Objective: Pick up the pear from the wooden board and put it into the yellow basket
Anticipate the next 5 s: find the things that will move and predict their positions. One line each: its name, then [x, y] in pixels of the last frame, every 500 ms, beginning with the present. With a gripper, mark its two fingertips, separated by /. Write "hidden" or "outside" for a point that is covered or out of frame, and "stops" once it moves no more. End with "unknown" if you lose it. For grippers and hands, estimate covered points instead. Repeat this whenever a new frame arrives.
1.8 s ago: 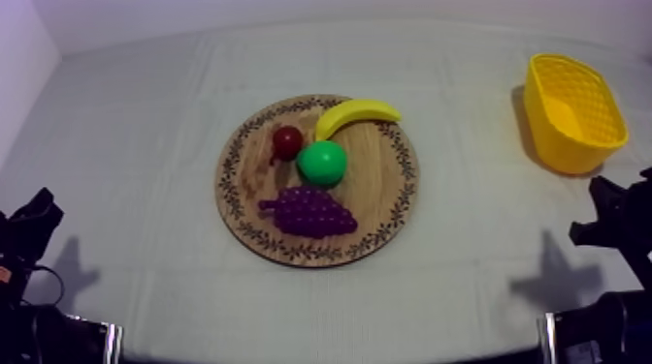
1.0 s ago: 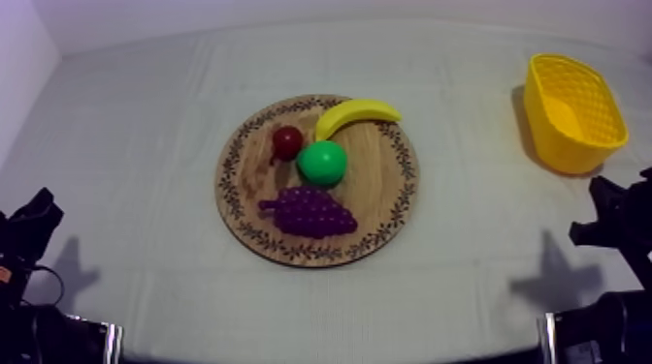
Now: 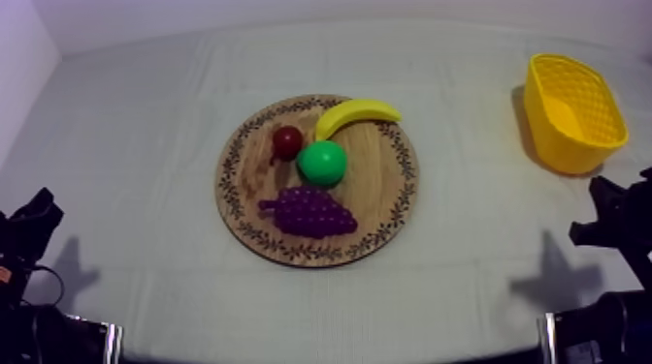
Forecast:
robot's right gripper: [594, 179]/[595, 179] [594, 179]/[595, 179] [579, 175]/[602, 175] [566, 119]/[616, 115] [534, 28]/[588, 22] [468, 40]/[517, 6] [395, 109]/[431, 57] [337, 164]/[364, 108] [317, 173]/[342, 121] [310, 181]/[336, 132] [313, 186]/[339, 139]

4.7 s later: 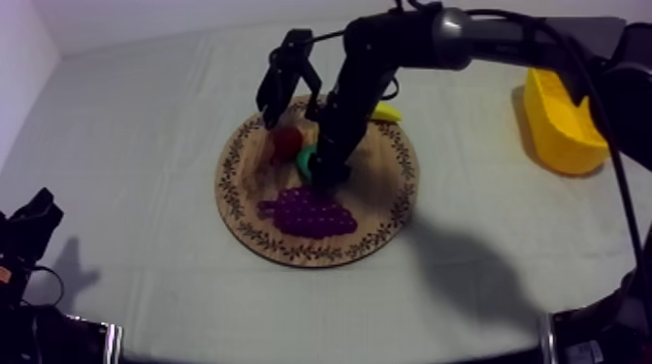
green pear: [320, 165] [322, 162] [323, 160] [343, 116] [528, 6] [604, 86] [587, 118] [562, 111] [551, 102] stops
dark red cherry: [287, 143] [286, 143] [286, 143] [286, 144] [310, 158] [303, 155] [292, 146] [303, 154] [306, 156] [294, 145] [305, 154]
robot's right gripper: [312, 184]/[337, 136] [315, 187]/[340, 143] [316, 181]/[336, 147] [336, 136]/[363, 104] [495, 9]/[539, 6] [564, 83]/[605, 95] [553, 117]/[597, 127] [557, 110]/[604, 121] [607, 103]/[616, 105] [613, 145]/[614, 146] [604, 179]/[605, 179]

